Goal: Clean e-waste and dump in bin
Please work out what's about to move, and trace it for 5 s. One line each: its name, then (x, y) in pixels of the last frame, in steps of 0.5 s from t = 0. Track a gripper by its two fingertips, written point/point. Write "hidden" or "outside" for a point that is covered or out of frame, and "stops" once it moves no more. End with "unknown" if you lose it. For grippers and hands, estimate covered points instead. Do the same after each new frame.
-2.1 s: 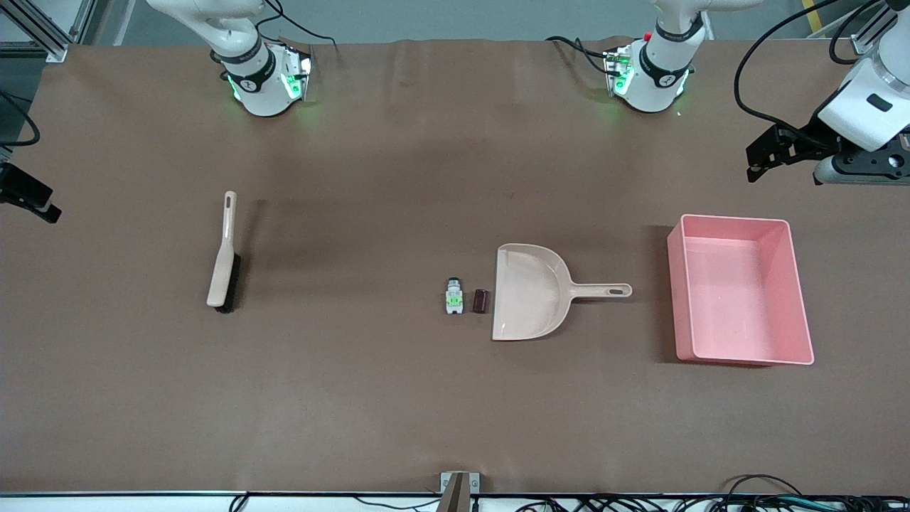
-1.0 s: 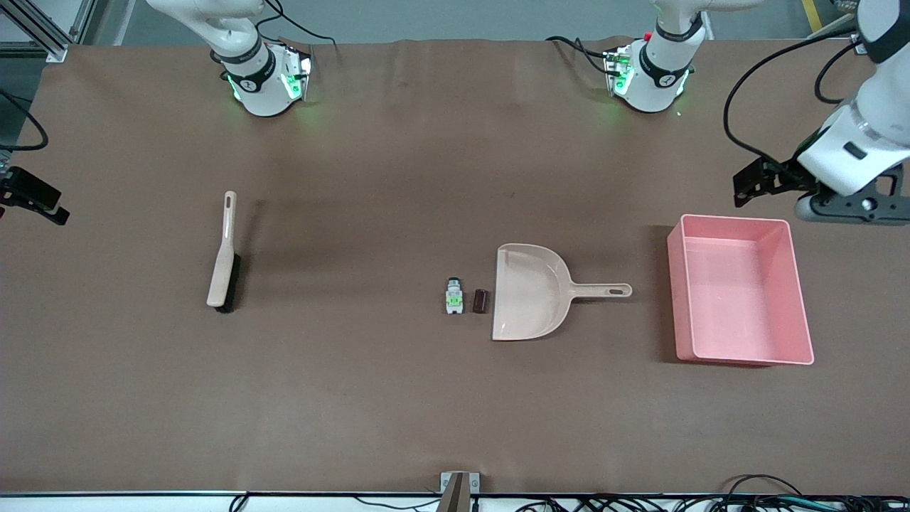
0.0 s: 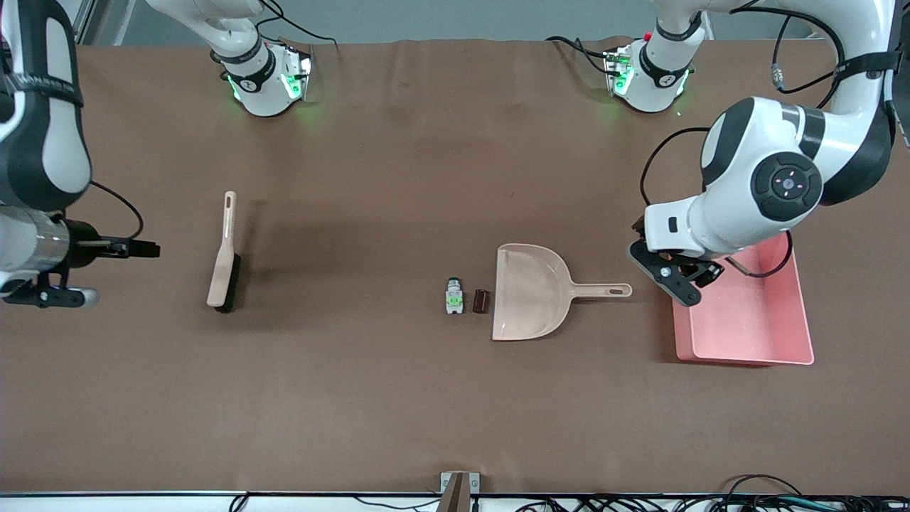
beige hand brush: (225, 259) (225, 259) (225, 259) (225, 259) (225, 259) (226, 259) (224, 258) (223, 259) (250, 263) (316, 259) (373, 261)
robot's left gripper: (640, 243)/(676, 275) (635, 252)/(650, 285) (607, 255)/(614, 284) (590, 270)/(594, 297) (588, 274)/(591, 300) (585, 278)/(587, 304) (583, 283)/(583, 305) (581, 285)/(580, 304) stops
robot's right gripper: (111, 248)/(156, 251) (161, 253)/(199, 255) (195, 248)/(230, 249) (203, 255)/(239, 255) (211, 257)/(245, 258) (218, 257)/(243, 258) (220, 259)/(236, 259) (208, 260)/(224, 260) (248, 262)/(264, 261) (313, 256)/(329, 256) (378, 266)/(393, 268)

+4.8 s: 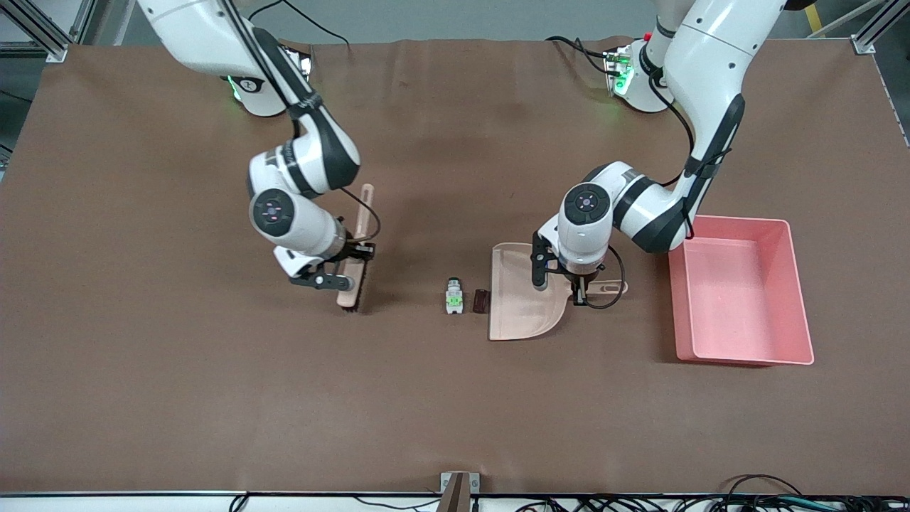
beige hand brush: (357, 255) (389, 268) (411, 273) (427, 271) (442, 266) (456, 263) (470, 262) (483, 262) (458, 269) (433, 276) (362, 279)
white and green electronic part: (454, 296) (454, 296) (454, 296) (454, 296) (455, 296) (466, 296) (480, 294) (499, 291) (505, 287) (511, 282) (504, 286)
dark cylindrical capacitor: (481, 300) (481, 300) (481, 300) (481, 300) (481, 300) (481, 301) (493, 303) (522, 315) (519, 311) (517, 307) (515, 317)
robot's right gripper: (352, 255)/(368, 257) (390, 270)/(405, 272) (405, 275)/(421, 276) (419, 273)/(434, 275) (436, 267)/(451, 269) (450, 265)/(466, 267) (463, 261)/(478, 262) (478, 261)/(494, 261) (491, 248)/(507, 247) (452, 270)/(468, 270) (356, 293)/(373, 294)

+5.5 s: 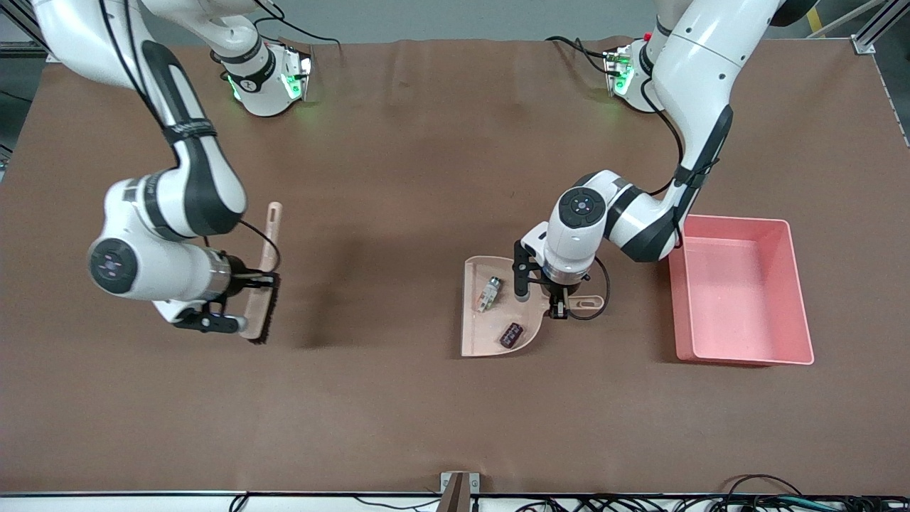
beige hand brush: (263, 280) (245, 275) (226, 270) stops
beige dustpan: (509, 306) (557, 315) (604, 324) (718, 324) (793, 309) (816, 301) (821, 300) (825, 301) (819, 302) (811, 305) (791, 320)
white and green electronic part: (489, 294) (540, 299) (591, 304) (703, 304) (778, 290) (804, 284) (809, 287) (801, 292) (753, 303) (711, 310) hidden
dark cylindrical capacitor: (512, 336) (565, 344) (618, 353) (732, 354) (807, 338) (820, 325) (792, 311) (726, 311) (695, 313) stops
robot's left gripper: (551, 301)/(551, 314) (562, 311)/(563, 325) (634, 311)/(638, 327) (776, 316)/(782, 332) (851, 299)/(858, 315) (874, 293)/(878, 308) (883, 297)/(886, 313) (894, 298)/(894, 314) (892, 308)/(892, 325) (881, 307)/(879, 324) (866, 322)/(866, 339)
robot's right gripper: (258, 279)/(275, 280) (217, 269)/(233, 269) (220, 267)/(235, 268) (221, 266)/(236, 267) (221, 268)/(238, 269) (199, 278)/(234, 278) (152, 266)/(192, 265) (103, 222)/(150, 222) (70, 189)/(122, 187) (39, 167)/(95, 166) (25, 169)/(90, 168)

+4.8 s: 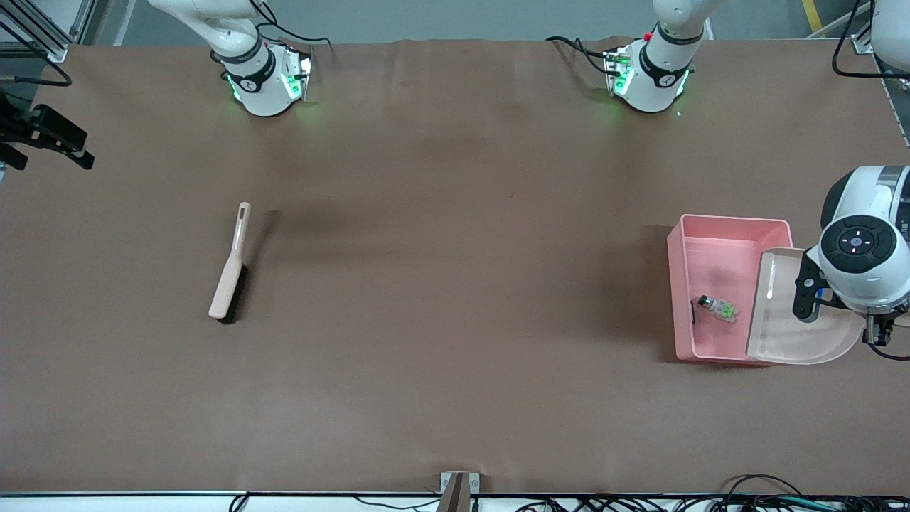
beige dustpan: (813, 307) (767, 333) (687, 356) (586, 364) (520, 348) (506, 319) (514, 296) (518, 288) (523, 282) (533, 280) (536, 280)
robot's left gripper: (886, 312)/(884, 329) (837, 323)/(841, 341) (745, 332)/(754, 349) (631, 327)/(641, 341) (556, 314)/(565, 326) (546, 297)/(551, 310) (556, 282)/(559, 294) (557, 276)/(559, 289) (564, 276)/(565, 289) (578, 272)/(580, 284) (572, 264)/(577, 292)
robot's right gripper: (29, 165)/(90, 164) (12, 172)/(75, 174) (9, 170)/(71, 173) (2, 173)/(65, 176) (4, 172)/(68, 175) (6, 172)/(69, 175) outside/(60, 175) (1, 171)/(64, 174) (13, 171)/(76, 173) stops

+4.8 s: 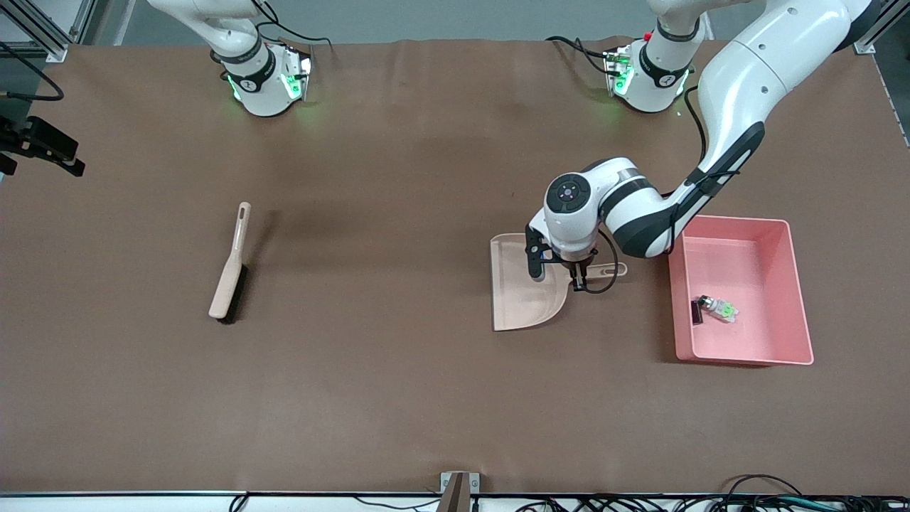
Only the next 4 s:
robot's left gripper: (576, 268)/(579, 285) (570, 264)/(578, 301) (597, 283)/(628, 318) (636, 301)/(687, 325) (696, 308)/(750, 321) (738, 270)/(800, 275) (791, 214)/(856, 215) (791, 170)/(853, 171) (766, 162)/(829, 167)

